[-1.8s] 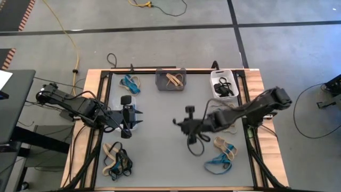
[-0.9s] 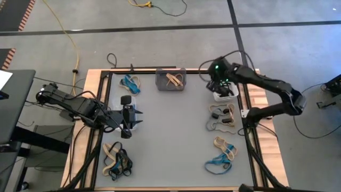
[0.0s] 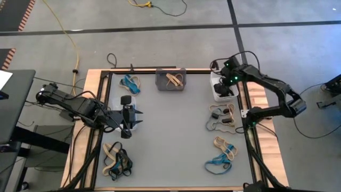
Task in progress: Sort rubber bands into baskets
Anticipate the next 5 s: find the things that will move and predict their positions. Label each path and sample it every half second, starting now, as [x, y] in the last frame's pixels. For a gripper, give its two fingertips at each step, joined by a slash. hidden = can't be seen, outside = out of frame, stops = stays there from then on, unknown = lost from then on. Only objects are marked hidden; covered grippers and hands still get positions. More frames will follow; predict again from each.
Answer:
tan rubber band: [225, 147] [225, 147] [225, 147] [225, 147] [225, 147] [222, 146] [219, 145] [216, 142] [206, 124] [191, 104] [175, 81]
tan rubber band: [225, 149] [225, 149] [225, 149] [225, 149] [225, 149] [223, 148] [220, 148] [218, 146] stops
blue rubber band: [223, 154] [223, 154] [223, 154] [223, 154] [223, 154] [222, 154] [221, 155] [219, 154] [216, 154] stops
robot's right gripper: [223, 84]/[225, 82] [220, 85]/[225, 81] [209, 92]/[212, 87] [212, 120]/[213, 114] [215, 144]/[217, 137] [215, 148]/[217, 142] [212, 144]/[212, 144] [213, 136]/[213, 136] [209, 127]/[209, 127] [189, 105]/[189, 104] [173, 83]/[173, 83]

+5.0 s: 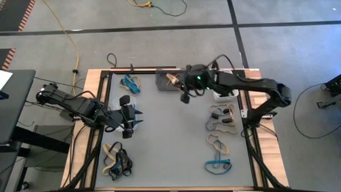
tan rubber band: [175, 81] [172, 74] [173, 75] [171, 76] [170, 77] [169, 77] [168, 79] stops
tan rubber band: [218, 144] [218, 144] [218, 144] [218, 144] [218, 144] [218, 144] [218, 144] [218, 144] [213, 138] [205, 125] [206, 101]
robot's left gripper: [142, 114]/[143, 120] [143, 114]/[144, 120] [144, 111]/[144, 118] [149, 112]/[150, 118] [158, 107]/[159, 114] [172, 110]/[172, 116] [174, 112]/[174, 118] [172, 114]/[172, 119] [171, 114]/[172, 120] [171, 114]/[172, 120] [171, 118]/[171, 123]
robot's right gripper: [174, 84]/[174, 84] [170, 70]/[170, 70] [172, 75]/[173, 73] [178, 81]/[181, 75] [189, 101]/[190, 93] [202, 128]/[202, 119] [204, 148]/[205, 139] [208, 144]/[210, 136] [206, 145]/[207, 139] [203, 131]/[203, 131] [212, 95]/[212, 95]

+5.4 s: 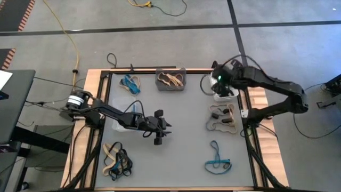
tan rubber band: hidden [194, 87] [180, 111] [178, 115] [174, 114] [172, 105] [169, 84] [171, 79] stops
robot's left gripper: [171, 127]/[171, 132] [176, 119]/[177, 125] [180, 110]/[181, 115] [180, 108]/[181, 115] [180, 114]/[180, 114] [173, 96]/[173, 96] [168, 73]/[168, 73] [170, 70]/[170, 70] [165, 78]/[165, 80] [167, 69]/[169, 76] [176, 85]/[176, 93]
robot's right gripper: [220, 74]/[220, 74] [193, 85]/[193, 85] [179, 113]/[179, 112] [175, 119]/[175, 119] [178, 120]/[178, 119] [185, 120]/[185, 114] [186, 133]/[187, 126] [188, 140]/[190, 133] [190, 141]/[191, 134] [191, 140]/[192, 133] [198, 130]/[201, 123]

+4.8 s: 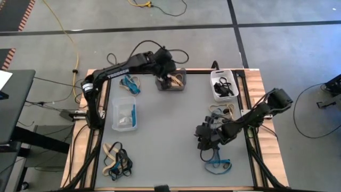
tan rubber band: [224, 127] hidden [224, 127] [222, 127] [220, 127] [218, 127] [202, 115] [189, 99] [176, 83] [173, 80] [172, 80]
robot's left gripper: [172, 75]/[173, 82] [179, 104]/[177, 112] [177, 123]/[175, 131] [179, 128]/[177, 136] [179, 131]/[177, 139] [181, 133]/[179, 141] [180, 135]/[178, 143] [174, 130]/[173, 138] stops
robot's right gripper: [194, 134]/[196, 128] [208, 126]/[211, 120] [222, 133]/[224, 127] [223, 134]/[226, 128] [223, 131]/[224, 131] [213, 127]/[213, 126] [202, 110]/[202, 109] [190, 92]/[190, 91] [181, 78]/[181, 78] [174, 69]/[175, 69] [173, 77]/[175, 74]

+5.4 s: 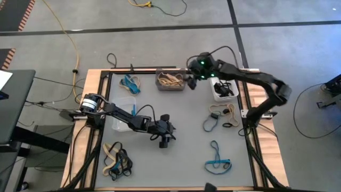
small black rubber band: [214, 116] hidden hidden [214, 116] [214, 116] [212, 116] [211, 116] [202, 116] [193, 116] [188, 116] [188, 116]
robot's left gripper: [176, 130]/[175, 138] [182, 129]/[181, 137] [189, 124]/[188, 133] [199, 124]/[197, 133] [207, 128]/[204, 135] [204, 128]/[202, 133] [199, 129]/[199, 129] [185, 116]/[185, 116] [153, 107]/[153, 107] [138, 114]/[138, 114] [129, 116]/[129, 116]
robot's right gripper: [183, 80]/[186, 74] [205, 117]/[206, 109] [213, 139]/[214, 130] [216, 151]/[218, 143] [216, 155]/[218, 146] [217, 156]/[219, 147] [216, 153]/[217, 144] [213, 147]/[215, 139] [212, 148]/[213, 139] [210, 150]/[212, 141] [209, 156]/[210, 147]

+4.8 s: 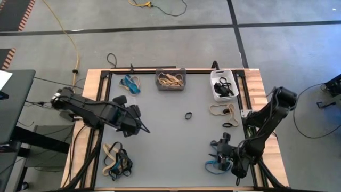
robot's left gripper: [131, 115]/[131, 115] [130, 119]/[130, 119] [128, 115]/[130, 117] [142, 111]/[145, 118] [159, 115]/[159, 124] [177, 126]/[176, 134] [194, 139]/[191, 146] [202, 155]/[197, 161] [209, 163]/[204, 170] [203, 160]/[199, 166] [191, 149]/[188, 156]
robot's right gripper: [209, 154]/[210, 145] [209, 158]/[210, 148] [208, 158]/[208, 148] [208, 158]/[209, 149] [208, 159]/[209, 149] [208, 159]/[208, 149] [208, 158]/[209, 148] [212, 148]/[215, 139] [211, 147]/[214, 139] [211, 155]/[213, 146] [210, 164]/[211, 155]

